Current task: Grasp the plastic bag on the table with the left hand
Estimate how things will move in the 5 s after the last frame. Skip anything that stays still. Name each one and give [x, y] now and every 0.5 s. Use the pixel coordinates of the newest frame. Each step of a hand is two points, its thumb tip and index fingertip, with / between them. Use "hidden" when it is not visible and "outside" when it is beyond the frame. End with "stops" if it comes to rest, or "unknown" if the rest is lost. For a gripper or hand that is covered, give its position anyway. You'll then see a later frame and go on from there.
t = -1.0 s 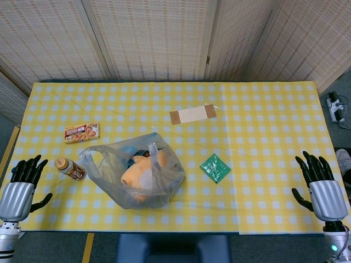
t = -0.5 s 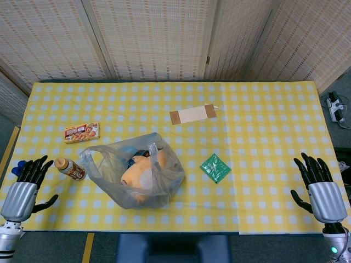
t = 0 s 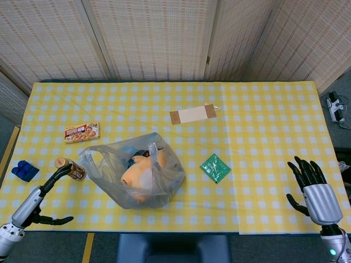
translucent plastic bag with toys: [137, 172] [137, 172] [137, 172] [137, 172] [138, 172] [140, 172] [144, 172] [147, 172] [148, 172] [147, 173] [144, 174]
left robot hand: [73, 218]/[72, 164] [71, 221]/[84, 163] [80, 213]/[95, 155] [90, 210]/[107, 152] [99, 210]/[119, 154] [112, 211]/[135, 158] [128, 214]/[156, 163] [140, 214]/[172, 164] [146, 211]/[173, 175] [146, 200]/[155, 198] [138, 176]/[133, 197]

